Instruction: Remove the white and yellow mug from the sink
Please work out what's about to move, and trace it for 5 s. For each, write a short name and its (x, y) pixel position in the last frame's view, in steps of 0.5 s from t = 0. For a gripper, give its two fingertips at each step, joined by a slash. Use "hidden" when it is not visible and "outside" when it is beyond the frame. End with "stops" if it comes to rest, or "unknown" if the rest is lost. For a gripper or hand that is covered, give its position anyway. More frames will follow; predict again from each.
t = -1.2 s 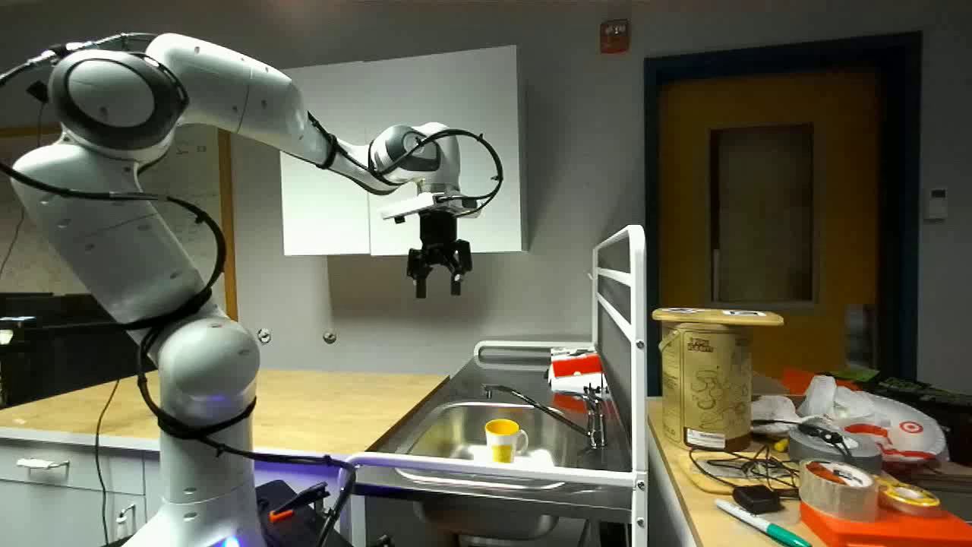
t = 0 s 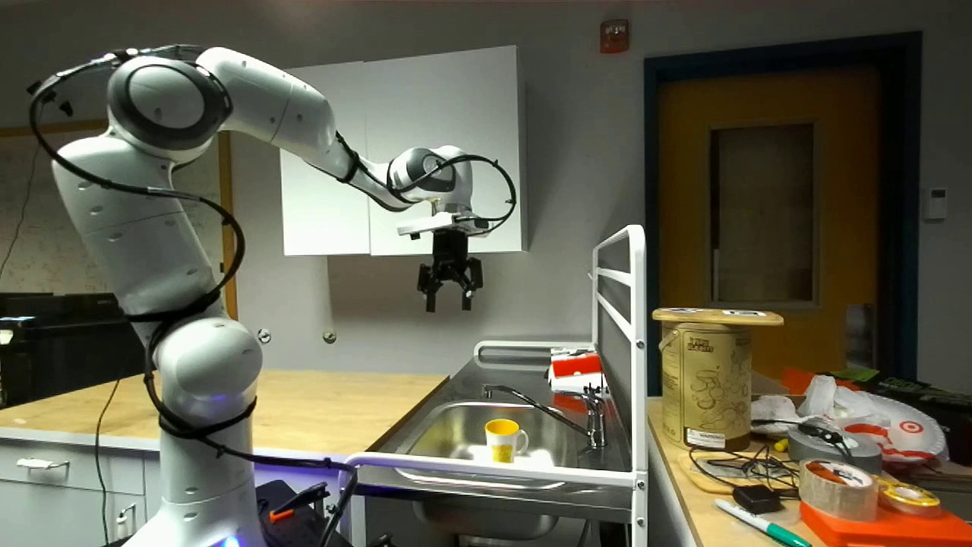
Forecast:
gripper: (465, 309)/(432, 311) (493, 332)/(461, 332) (495, 347)/(464, 342) (499, 349)/(469, 343) (505, 377)/(481, 364) (493, 423)/(475, 408) (496, 412)/(480, 401) (506, 415)/(492, 406) (510, 420)/(499, 411) (505, 441)/(503, 433) (505, 444)/(506, 439)

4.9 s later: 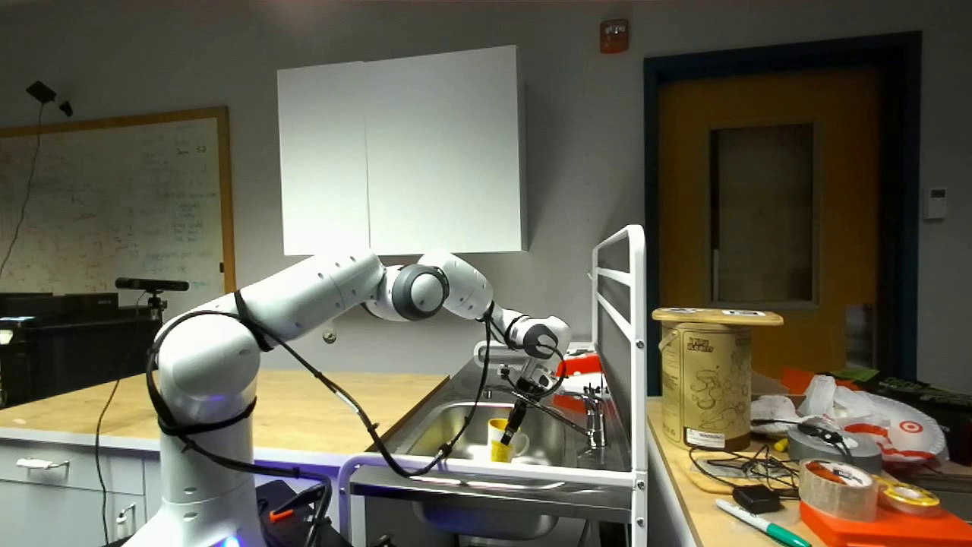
white and yellow mug: (506, 441) (506, 440) (499, 426) (490, 406) (483, 389) (482, 377) (482, 365) (483, 367) (485, 371) (487, 375) (494, 378)
gripper: (505, 444)/(506, 438) (506, 443)/(506, 441) (501, 435)/(501, 435) (490, 409)/(490, 409) (481, 379)/(481, 379) (474, 355)/(475, 355) (481, 354)/(481, 353) (485, 372)/(485, 372) (486, 372)/(486, 371) (488, 371)/(488, 370) (494, 374)/(494, 373)

